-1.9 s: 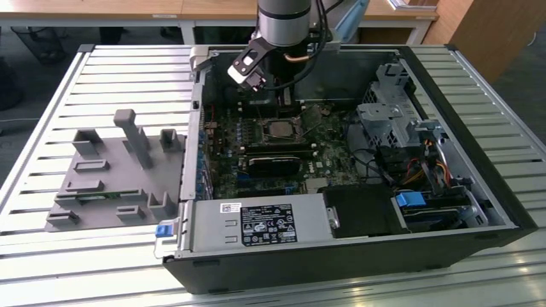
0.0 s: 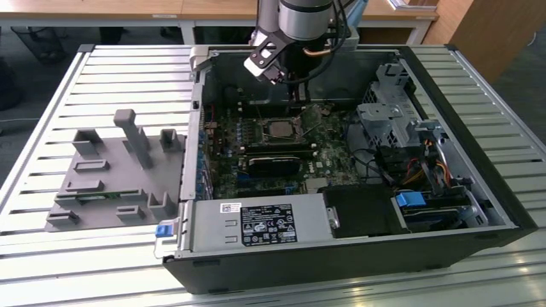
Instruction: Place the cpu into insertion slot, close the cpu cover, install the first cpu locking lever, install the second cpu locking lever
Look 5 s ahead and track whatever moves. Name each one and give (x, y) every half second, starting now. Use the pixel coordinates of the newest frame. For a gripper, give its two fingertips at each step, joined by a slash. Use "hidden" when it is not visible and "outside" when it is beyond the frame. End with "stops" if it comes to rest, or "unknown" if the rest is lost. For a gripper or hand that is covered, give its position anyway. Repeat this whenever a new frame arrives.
gripper: (292, 119)/(292, 119) (296, 119)/(296, 119) (298, 119)/(298, 119) (301, 119)/(301, 118) (302, 117)/(302, 117) (304, 116)/(304, 116) (308, 116)/(308, 116) (310, 115)/(310, 115) (312, 115)/(312, 115) (315, 115)/(315, 115) (318, 115)/(318, 114)

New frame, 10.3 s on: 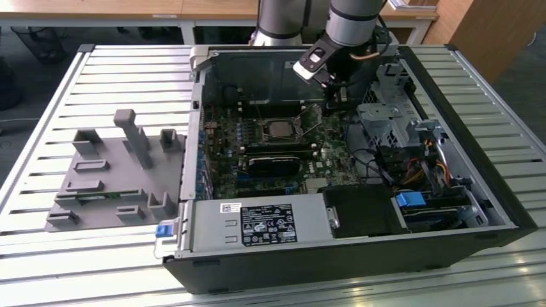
metal cpu socket cover: (310, 120) (308, 119) (307, 118) (305, 118) (304, 118) (302, 117) (301, 117) (299, 117) (296, 117) (294, 117) (291, 118)
gripper: (326, 119)/(326, 118) (323, 119)/(323, 119) (319, 119)/(319, 119) (316, 119)/(316, 119) (313, 119)/(313, 119) (312, 120)/(312, 119) (309, 120)/(309, 120) (306, 120)/(306, 120) (303, 121)/(303, 121) (300, 123)/(300, 123) (297, 124)/(296, 124)

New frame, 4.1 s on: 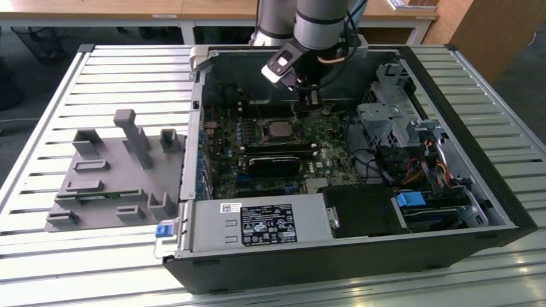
metal cpu socket cover: (296, 117) (293, 118) (291, 118) (288, 119) (286, 121) (284, 122) (283, 124) (281, 126) stops
gripper: (302, 122)/(302, 121) (299, 123)/(299, 123) (296, 124)/(296, 124) (291, 126)/(291, 125) (289, 128)/(289, 128) (285, 129)/(285, 129) (281, 130)/(281, 130) (278, 132)/(278, 132) (275, 133)/(275, 133) stops

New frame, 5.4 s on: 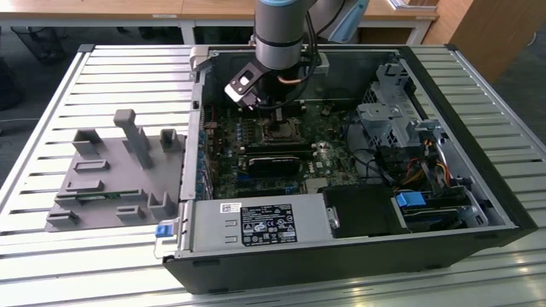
gripper: (274, 135)/(274, 135) (274, 134)/(274, 134) (274, 132)/(274, 132) (276, 132)/(276, 132) (278, 132)/(278, 132) (280, 132)/(280, 132) (280, 132)/(280, 132) (280, 132)/(280, 132) (280, 131)/(280, 130) (281, 128)/(281, 128) (281, 125)/(281, 125)

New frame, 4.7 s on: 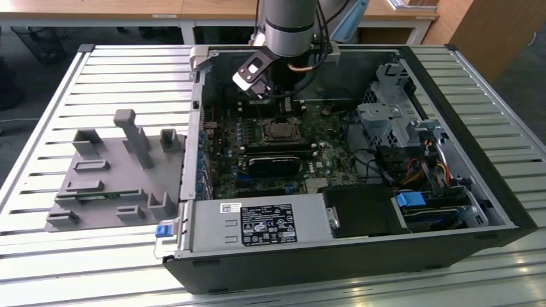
gripper: (281, 127)/(281, 127) (281, 123)/(281, 123) (282, 117)/(282, 117) (282, 111)/(282, 111) stops

